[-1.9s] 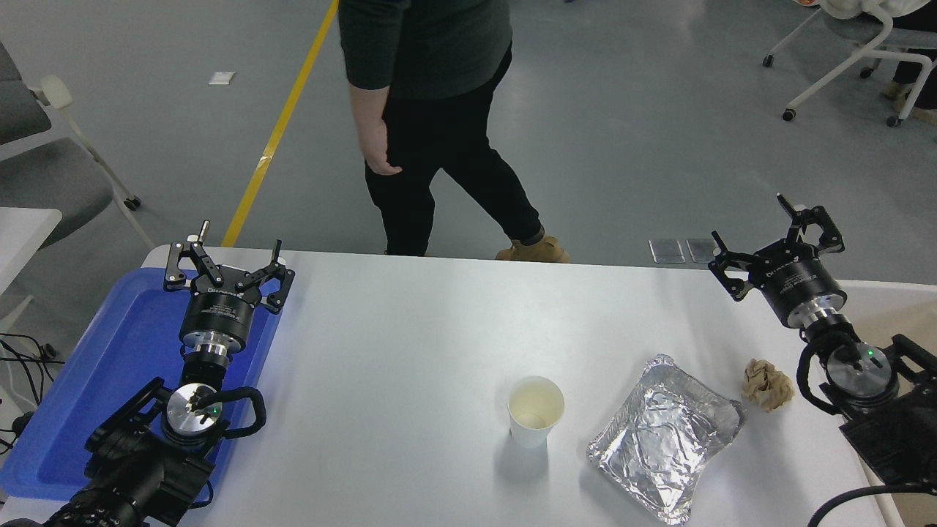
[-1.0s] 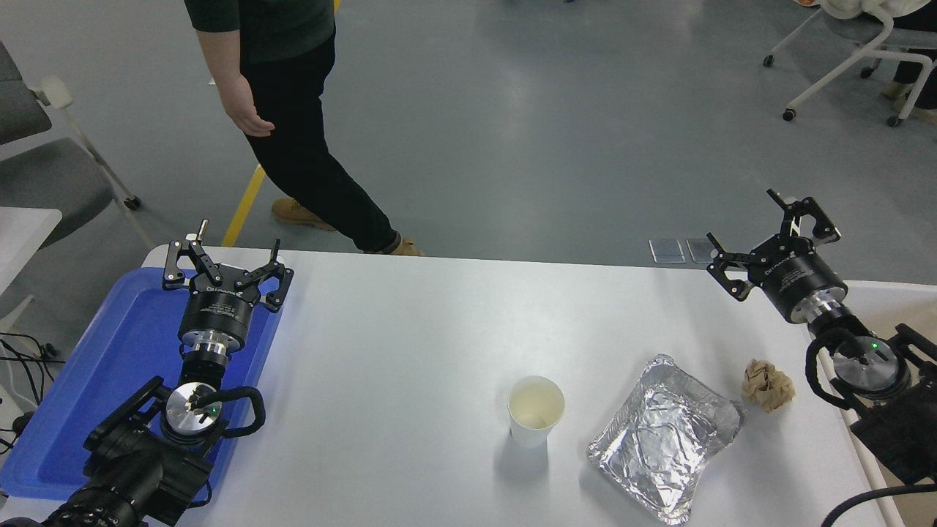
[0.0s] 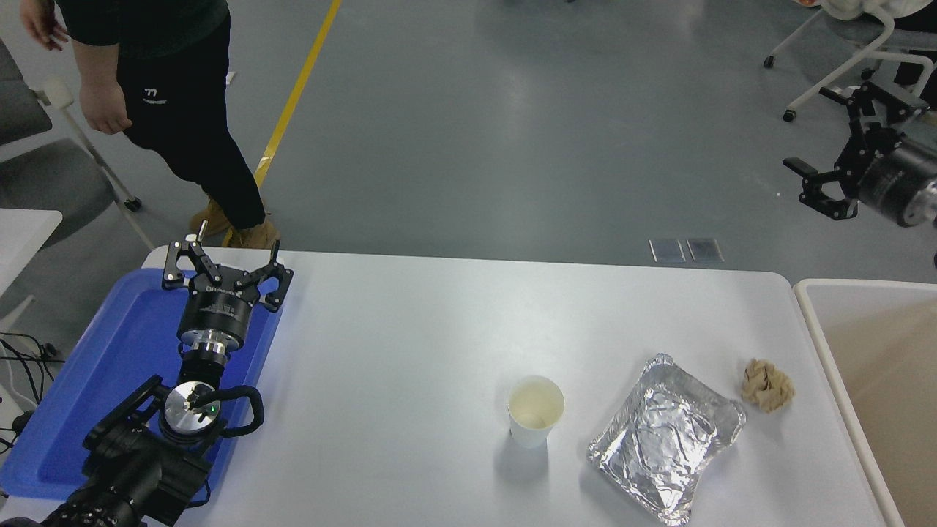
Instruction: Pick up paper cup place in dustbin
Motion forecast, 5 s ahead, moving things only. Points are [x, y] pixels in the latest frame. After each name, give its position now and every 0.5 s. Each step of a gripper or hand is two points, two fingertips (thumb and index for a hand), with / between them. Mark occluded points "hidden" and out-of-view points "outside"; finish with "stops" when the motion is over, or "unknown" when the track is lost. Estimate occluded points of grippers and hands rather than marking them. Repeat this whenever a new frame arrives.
human hand on the left: [64, 37]/[57, 50] outside outside [155, 4]/[154, 16] outside outside outside outside outside [761, 0]/[763, 9] [871, 1]/[871, 12]
human hand on the right: [92, 124]/[107, 133] [203, 41]/[218, 52] [120, 46]/[134, 60] [171, 3]/[162, 13] outside [272, 3]/[277, 11] [328, 1]/[329, 10] outside outside outside outside
robot's right gripper: [823, 89]/[790, 156] [780, 120]/[787, 183] [705, 205]/[753, 246] [661, 272]/[725, 290] [600, 326]/[667, 325] [561, 365]/[624, 354] [548, 372]/[608, 363] [542, 379]/[598, 376] [543, 391]/[590, 391] [566, 402]/[566, 402] [556, 394]/[556, 394]

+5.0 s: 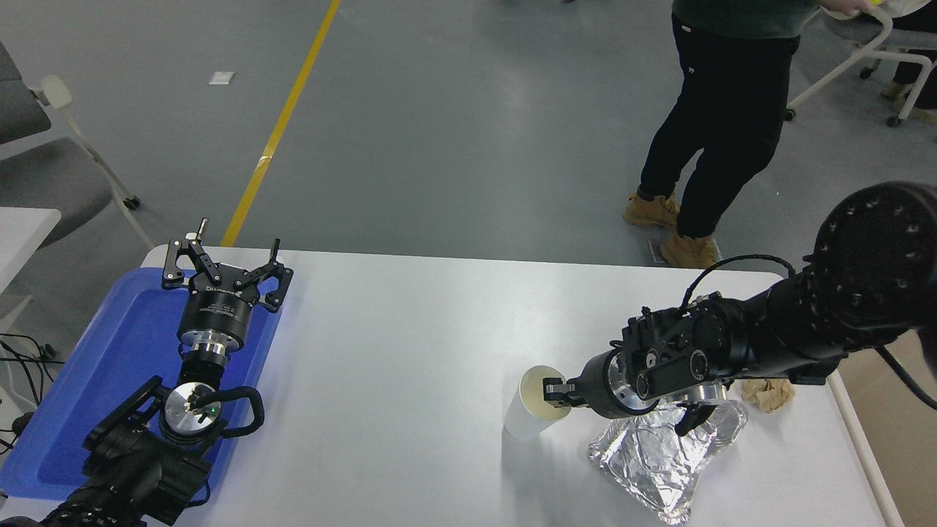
white paper cup: [536, 401] [527, 355] [576, 268] [615, 238] [687, 211] [805, 206] [922, 214] hidden hidden hidden hidden
robot's right gripper: [557, 394]/[557, 394] [551, 344]/[551, 344] [597, 266]/[597, 266] [646, 223]/[646, 223] [713, 204]/[713, 204] [851, 180]/[851, 180] outside outside outside outside outside

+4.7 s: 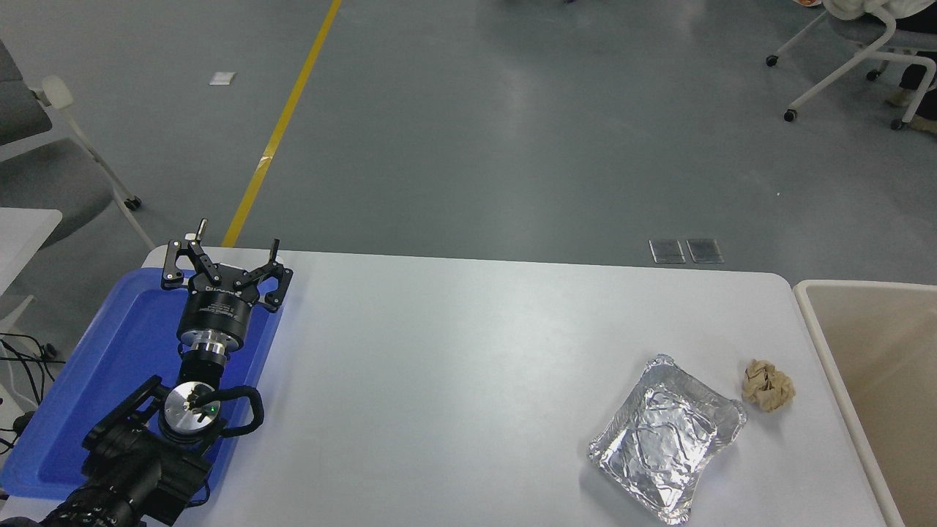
robot's right gripper: outside outside outside [828, 148]/[822, 206] [672, 104]/[663, 165] [615, 82]/[625, 143] [598, 108]/[635, 152] [583, 171]/[641, 185] [605, 272]/[673, 268] [616, 345]/[692, 339] unknown

